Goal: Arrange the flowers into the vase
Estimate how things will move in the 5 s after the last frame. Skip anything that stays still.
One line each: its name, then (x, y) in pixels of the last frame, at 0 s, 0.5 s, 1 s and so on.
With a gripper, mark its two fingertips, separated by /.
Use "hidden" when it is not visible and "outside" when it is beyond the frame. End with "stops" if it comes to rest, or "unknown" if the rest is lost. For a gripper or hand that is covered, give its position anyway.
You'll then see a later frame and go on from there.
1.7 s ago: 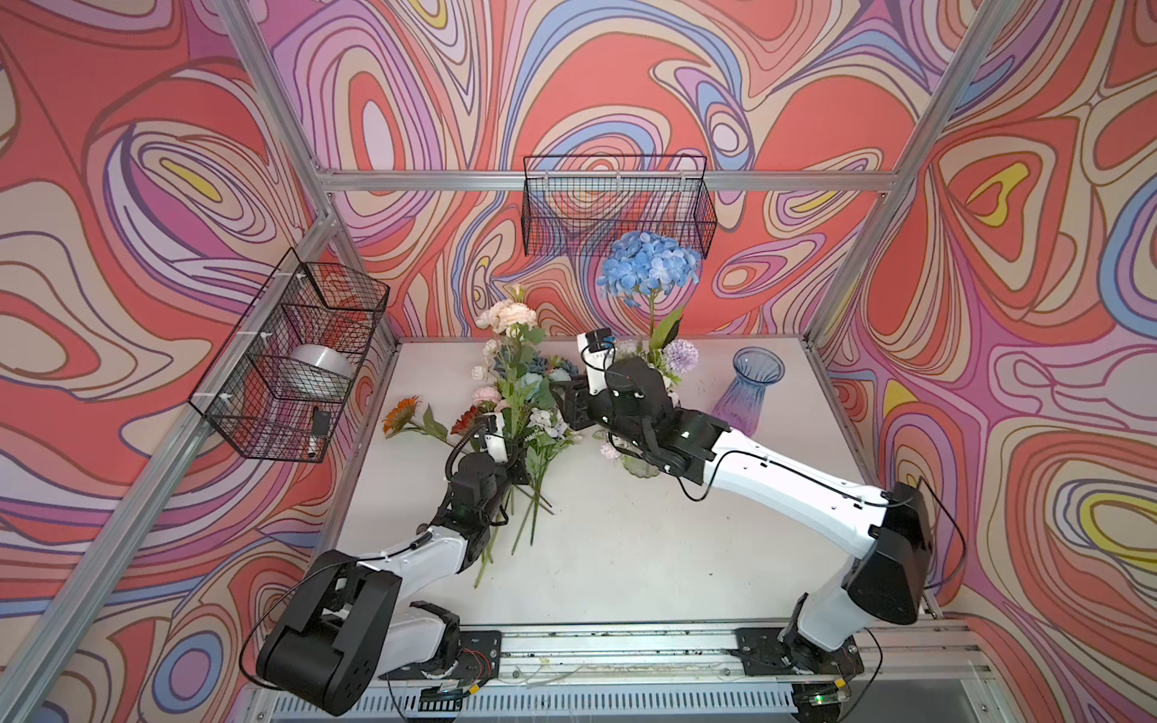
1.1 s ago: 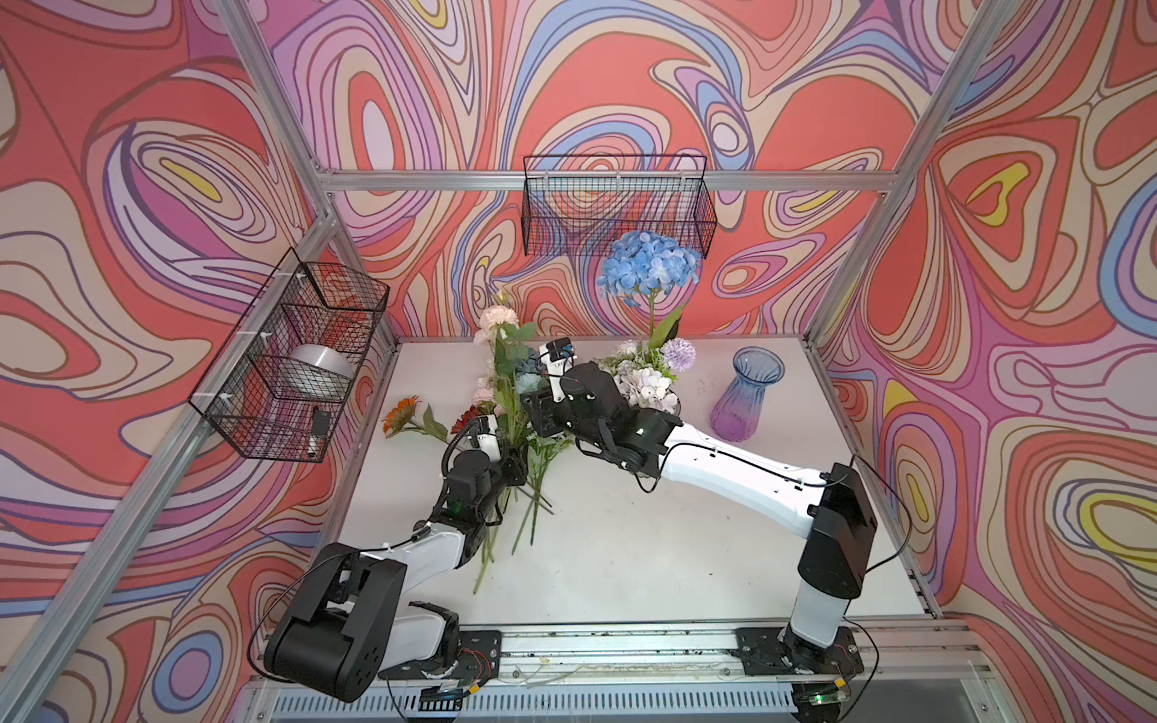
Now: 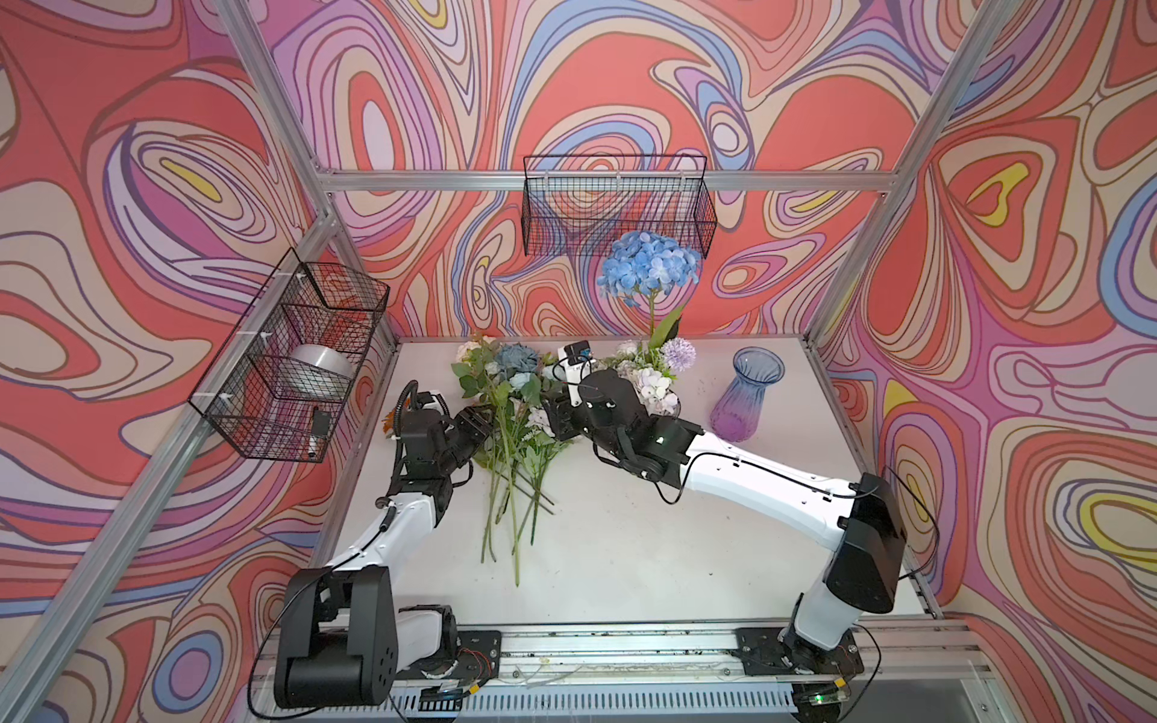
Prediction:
peach rose stem: (486, 401) (486, 401) (485, 399) (462, 362) (437, 336) (439, 333) (461, 330) (477, 315) (479, 339) (476, 357) (461, 353)
white ranunculus stem: (506, 430) (506, 430) (506, 430) (497, 415) (483, 403) (466, 393) (482, 383) (495, 373) (515, 375) (541, 365) (536, 364)
pink peony stem: (492, 445) (492, 445) (492, 445) (492, 445) (492, 445) (493, 446) (499, 451) (499, 449) (505, 451) (515, 446) (515, 446)
robot's left gripper: (487, 419)/(495, 407) (509, 438)/(517, 426) (511, 448)/(519, 437) (511, 423)/(513, 421) (489, 395)/(490, 394) (492, 397)/(493, 395) (490, 386)/(491, 385) (486, 352)/(487, 351) (492, 401)/(493, 400) (484, 420)/(486, 419) (466, 412)/(468, 411)
robot's right gripper: (541, 397)/(562, 389) (544, 393)/(566, 386) (543, 394)/(565, 386) (518, 429)/(535, 421) (499, 484)/(525, 469) (511, 481)/(513, 480) (537, 479)/(539, 478) (537, 475)/(539, 474) (556, 472)/(558, 471) (577, 447)/(580, 447) (576, 449)/(578, 449)

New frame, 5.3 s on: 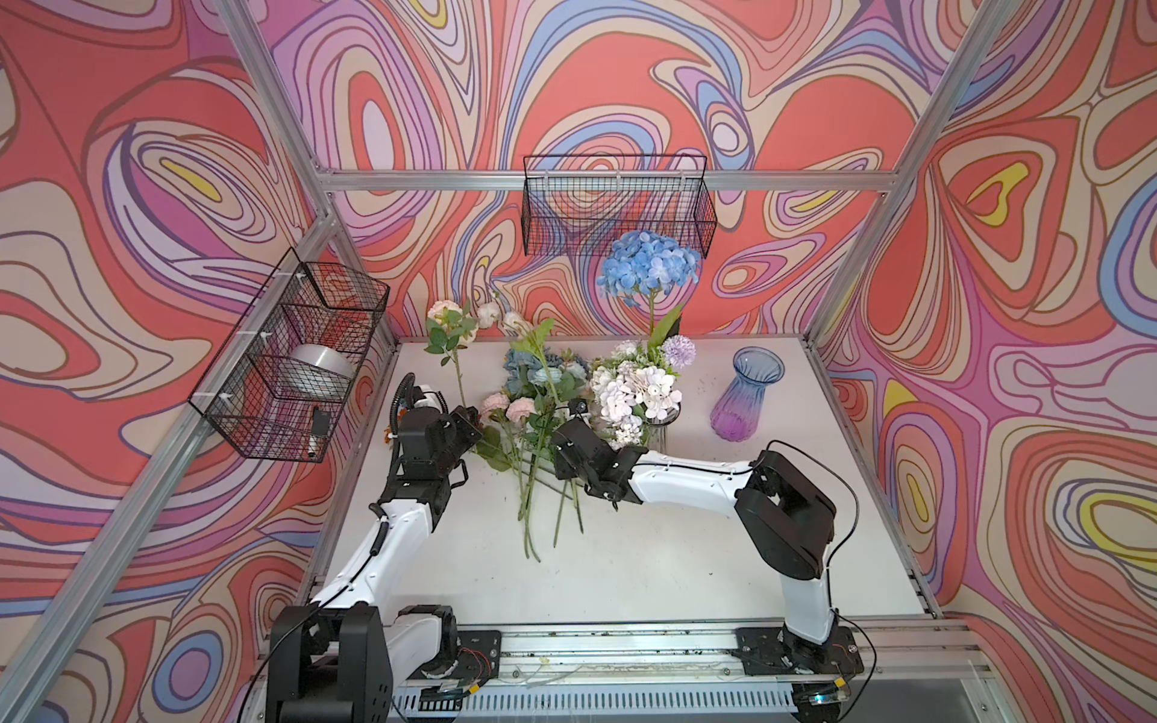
peach rose stem: (452, 351) (472, 300) (518, 260) (580, 247) (621, 241) (690, 239) (759, 236) (784, 258) (746, 304) (727, 325) (727, 336)
robot's left gripper: (474, 410)/(475, 409) (489, 391)/(490, 391) (513, 386)/(515, 386) (565, 401)/(566, 402) (559, 397)/(582, 412) (540, 396)/(580, 406) (553, 397)/(592, 405) (546, 398)/(587, 404) (532, 401)/(573, 404) (516, 414)/(559, 412) (483, 423)/(520, 409)
robot's right gripper: (564, 447)/(567, 447) (537, 442)/(563, 436) (553, 344)/(583, 336) (554, 347)/(567, 342) (564, 345)/(565, 344) (673, 335)/(675, 334) (732, 344)/(735, 344) (710, 329)/(712, 328) (679, 381)/(681, 381) (668, 395)/(671, 395) (665, 414)/(692, 412)

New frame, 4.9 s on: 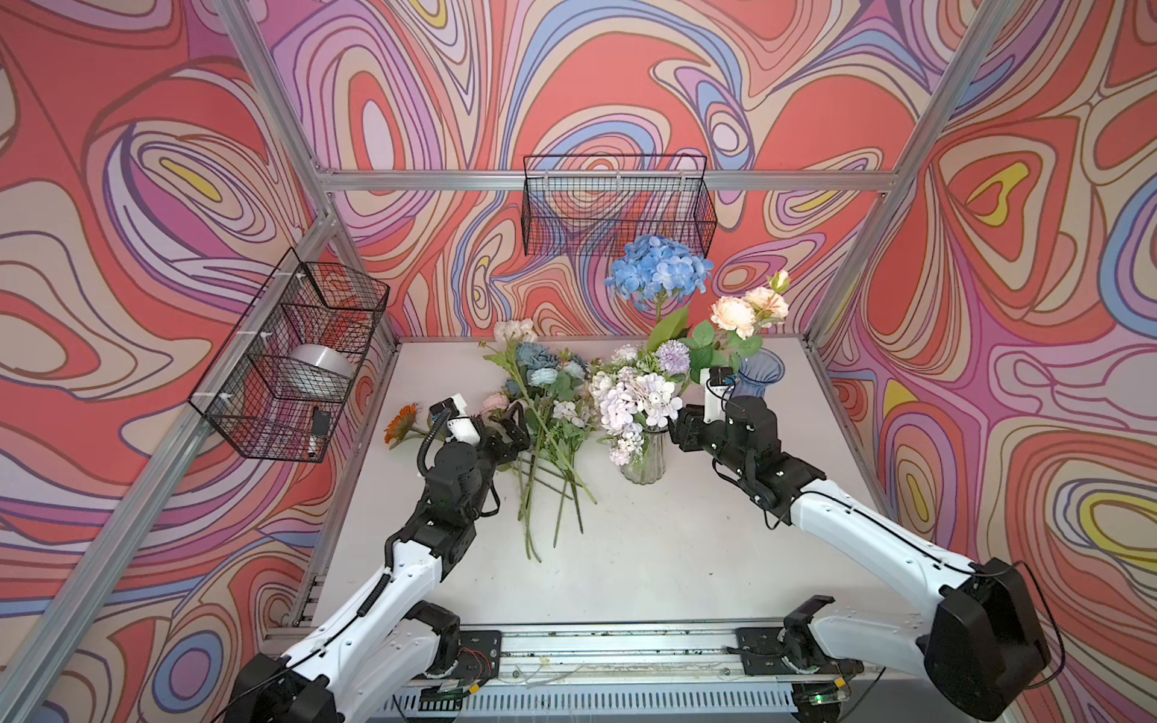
white ranunculus stem: (530, 383) (530, 383) (530, 383) (530, 383) (513, 366) (486, 305) (548, 239) (633, 233) (683, 247) (730, 253) (781, 249)
robot's left gripper: (481, 418)/(520, 405) (511, 448)/(540, 437) (553, 453)/(572, 445) (562, 453)/(572, 448) (558, 438)/(559, 437) (529, 412)/(531, 411) (571, 388)/(573, 389) (629, 412)/(631, 413) (609, 397)/(639, 421) (515, 423)/(559, 417) (523, 436)/(566, 428)
robot's right gripper: (663, 410)/(686, 408) (678, 409)/(714, 405) (713, 368)/(755, 367) (702, 357)/(744, 356) (704, 349)/(745, 349) (680, 345)/(716, 340) (636, 344)/(656, 332) (612, 354)/(621, 343) (615, 357)/(616, 356) (674, 374)/(676, 373) (712, 330)/(715, 330)

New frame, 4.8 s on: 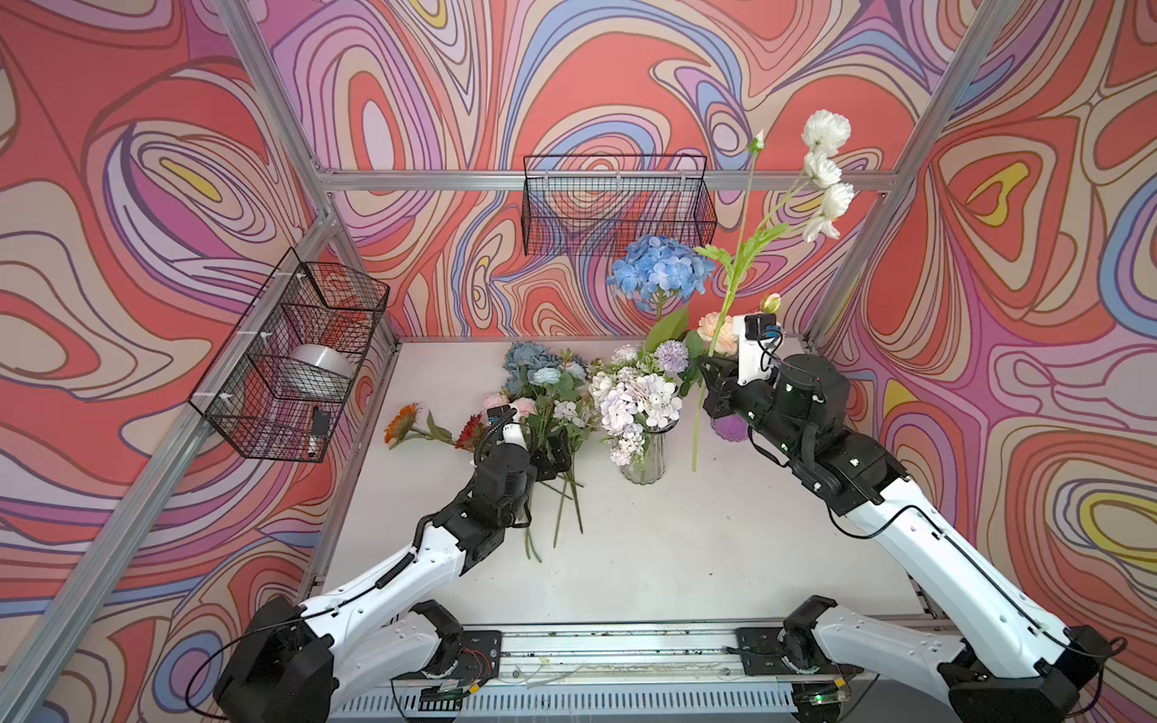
white ranunculus stem: (768, 244) (795, 255) (829, 246) (842, 228) (796, 280) (728, 302) stops
robot's left gripper: (522, 436)/(565, 428) (523, 436)/(565, 428) (525, 436)/(566, 427) (525, 436)/(566, 427) (523, 434)/(564, 424) (486, 442)/(522, 423) (458, 469)/(492, 440) (469, 479)/(494, 456) (479, 459)/(491, 444) stops
robot's right gripper: (699, 357)/(702, 357) (721, 329)/(724, 329) (700, 355)/(702, 355) (718, 326)/(721, 326) (690, 369)/(692, 369) (668, 399)/(670, 399) (666, 397)/(696, 390) (684, 377)/(733, 367) (687, 376)/(737, 366) (691, 374)/(741, 365) (694, 376)/(746, 367)

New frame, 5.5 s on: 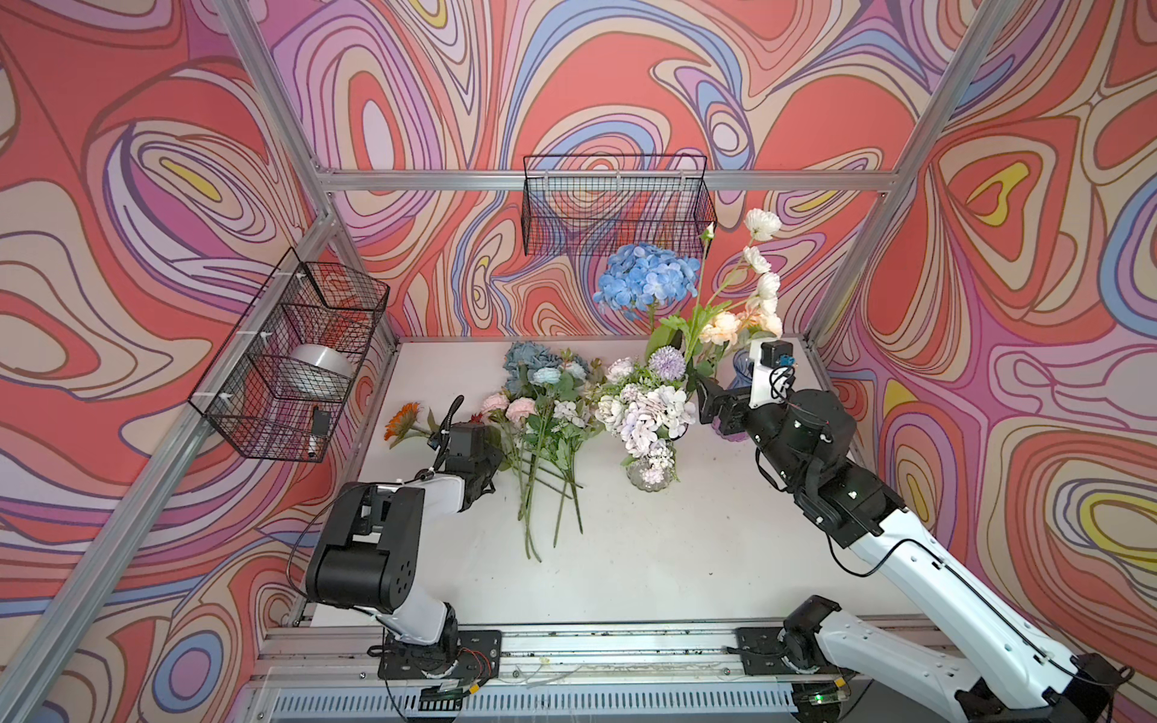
orange sunflower: (428, 432) (439, 425) (419, 416) (497, 329) (523, 293) (566, 280) (603, 294) (638, 306) (686, 327) (747, 312) (821, 275)
robot's left gripper: (487, 462)/(493, 451) (485, 464)/(486, 463) (474, 463)/(476, 462) (517, 411)/(519, 411) (530, 382)/(533, 382) (579, 388)/(581, 389) (617, 406)/(618, 408) (612, 401)/(630, 419) (588, 395)/(628, 423) stops
robot's right gripper: (696, 375)/(748, 366) (698, 375)/(749, 366) (694, 374)/(745, 365) (695, 371)/(746, 362) (703, 366)/(748, 355) (645, 363)/(669, 346) (602, 374)/(613, 362) (604, 373)/(605, 372) (672, 397)/(673, 396) (724, 369)/(726, 368) (755, 330)/(757, 330)

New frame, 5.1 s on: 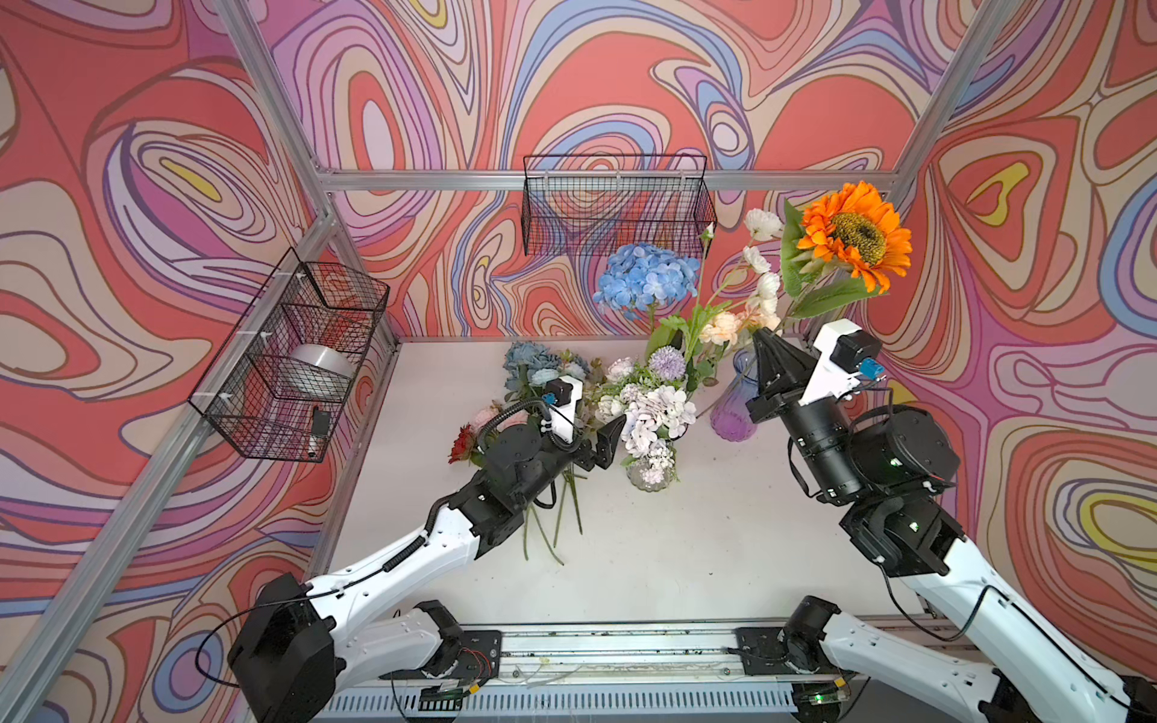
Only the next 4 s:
orange sunflower: (835, 268) (779, 286) (723, 305) (705, 322) (700, 333) stops
pink peony stem: (508, 454) (508, 454) (508, 454) (508, 454) (508, 454) (508, 454) (509, 453) (504, 430) (492, 398)
robot's left gripper: (583, 396)/(625, 417) (578, 395)/(621, 415) (518, 401)/(562, 403) (492, 454)/(524, 442) (504, 484)/(527, 474) (513, 479)/(528, 472) (521, 474)/(525, 472) (511, 455)/(512, 454) (511, 401)/(513, 400)
robot's right gripper: (756, 332)/(759, 331) (722, 350)/(725, 349) (699, 360)/(700, 360) (683, 379)/(689, 379) (690, 376)/(739, 373) (706, 371)/(758, 370) (716, 369)/(769, 369) (721, 368)/(774, 369) (712, 355)/(756, 347)

